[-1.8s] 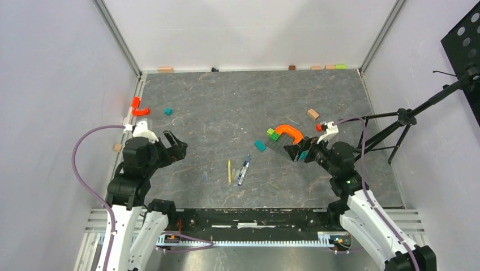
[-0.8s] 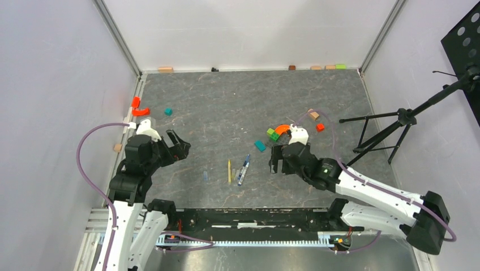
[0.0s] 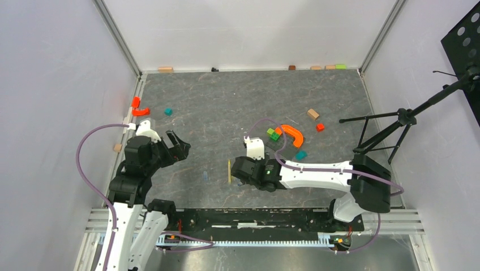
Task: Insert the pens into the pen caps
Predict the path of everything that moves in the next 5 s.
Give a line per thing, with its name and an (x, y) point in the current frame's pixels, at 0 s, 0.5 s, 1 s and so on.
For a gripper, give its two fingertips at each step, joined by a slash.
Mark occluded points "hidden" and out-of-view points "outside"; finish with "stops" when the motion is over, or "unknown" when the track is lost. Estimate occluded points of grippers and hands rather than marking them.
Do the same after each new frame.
robot's left gripper: (170, 151)/(189, 145) (170, 152)/(189, 145) (170, 151)/(189, 145) (170, 151)/(189, 145) (171, 151)/(189, 145) (171, 151)/(189, 145) (181, 153)/(198, 146) (222, 156)/(240, 155) (258, 160)/(270, 160) (254, 164)/(265, 164) (252, 168)/(261, 168)
robot's right gripper: (243, 174)/(260, 171) (238, 176)/(250, 173) (240, 179)/(249, 176) (251, 178)/(260, 176) (258, 176)/(266, 172) (259, 174)/(262, 172) (259, 177)/(269, 170) (278, 150)/(297, 149) (298, 153)/(317, 154) (299, 157)/(317, 158) (298, 159)/(316, 159)

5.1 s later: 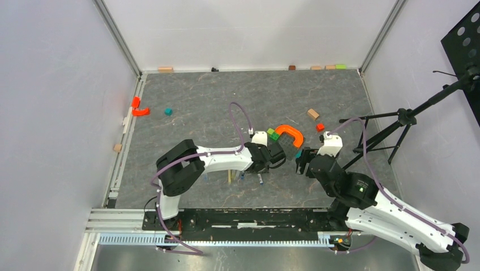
white pen with blue tip: (258, 172) (263, 171) (264, 173) (264, 164) (261, 159) (259, 158) (258, 157) (257, 158) (254, 162) stops
robot's left gripper: (252, 168)/(261, 167) (263, 165)/(263, 165) (264, 168)/(264, 168) (268, 157)/(268, 157) (263, 150)/(263, 150) (261, 151)/(261, 151) (260, 150)/(260, 150) (258, 150)/(258, 150) (243, 152)/(253, 162) (248, 158)/(254, 165) (258, 164)/(258, 165)
robot's right gripper: (297, 159)/(315, 160) (294, 159)/(313, 159) (288, 162)/(306, 159) (274, 167)/(287, 160) (263, 170)/(271, 162) (255, 173)/(259, 164) (253, 171)/(256, 164) (253, 165)/(253, 165) (253, 167)/(253, 167) (252, 175)/(252, 175) (252, 176)/(252, 176)

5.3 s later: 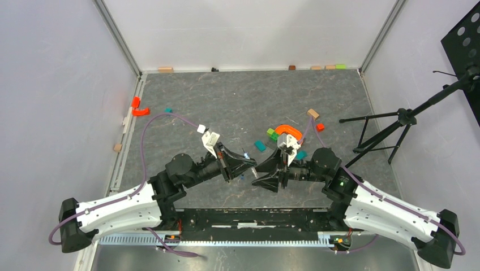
white pen with blue tip: (251, 165) (252, 165) (252, 165) (251, 165) (260, 154) (268, 155) (271, 156) (270, 156) (268, 158) (264, 163) (256, 168)
translucent blue pen cap: hidden hidden hidden hidden hidden hidden hidden (209, 176) (214, 174) (222, 165) (226, 157)
robot's left gripper: (256, 161)/(256, 161) (257, 160)/(257, 160) (257, 162)/(257, 162) (253, 159)/(257, 166) (215, 157)/(232, 162) (194, 174)/(211, 172) (202, 177)/(212, 176) (208, 173)/(209, 173) (215, 174)/(215, 174) (221, 159)/(221, 159) (226, 149)/(226, 149)
robot's right gripper: (251, 182)/(253, 170) (249, 176)/(249, 171) (247, 176)/(248, 168) (248, 171)/(248, 171) (259, 160)/(259, 160) (268, 160)/(268, 160) (271, 164)/(271, 164) (271, 165)/(271, 165) (269, 167)/(269, 166) (263, 171)/(263, 171) (255, 178)/(255, 178)

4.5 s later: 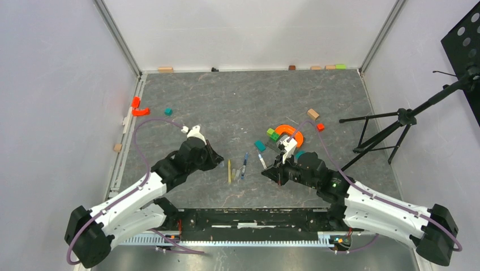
white pen with blue tip: (263, 163) (255, 168) (251, 170) (248, 173) (244, 177) (236, 172) (230, 170) (229, 168) stops
translucent blue pen cap: (223, 164) (226, 157) (222, 152) (215, 149) (212, 146) (215, 147) (217, 145) stops
robot's left gripper: (221, 158)/(221, 158) (226, 149)/(226, 149) (218, 148)/(218, 148) (211, 144)/(211, 144) (210, 142)/(210, 142) (213, 142)/(213, 142) stops
robot's right gripper: (263, 171)/(263, 171) (255, 178)/(255, 178) (252, 179)/(252, 179) (247, 182)/(248, 182) (243, 186)/(243, 186) (236, 181)/(236, 181) (231, 178)/(231, 178) (230, 177)/(230, 177) (229, 175)/(229, 175) stops

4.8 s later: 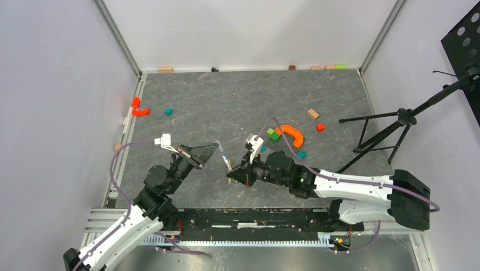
white pen with blue tip: (228, 165) (228, 166) (227, 166) (227, 165) (228, 167) (228, 166) (225, 161) (225, 160) (225, 160) (224, 156) (220, 150)
robot's right gripper: (229, 172)/(229, 172) (229, 174)/(229, 174) (229, 175)/(229, 175) (228, 173)/(228, 173) (230, 174)/(230, 174) (230, 174)/(230, 174) (227, 170)/(227, 170) (227, 169)/(227, 168) (227, 167)/(227, 167) (226, 161)/(226, 161) (222, 157)/(222, 157)

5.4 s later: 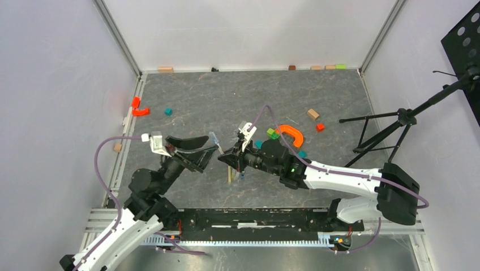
white pen with blue tip: (220, 149) (225, 148) (226, 156) (227, 158) (228, 156) (227, 149) hidden hidden (237, 144) (240, 151) (251, 140)
translucent blue pen cap: (215, 138) (219, 138) (218, 147) (219, 149) (222, 149) (222, 142) (222, 132) (224, 128) (231, 135) (236, 144) (249, 132)
robot's left gripper: (208, 136)/(217, 143) (210, 133)/(220, 141) (220, 135)/(227, 144) (222, 137)/(227, 145) (227, 141)/(227, 141) (227, 136)/(227, 137) (222, 120)/(222, 119) (224, 118)/(224, 118) (237, 127)/(237, 127) (243, 139)/(243, 140) (246, 145)/(247, 163)
robot's right gripper: (220, 154)/(220, 154) (225, 155)/(225, 155) (227, 162)/(227, 162) (227, 162)/(228, 162) (228, 161)/(228, 161) (229, 155)/(229, 155) (229, 138)/(229, 138) (232, 135)/(232, 135) (233, 148)/(233, 148) (240, 159)/(240, 159) (246, 146)/(246, 146)

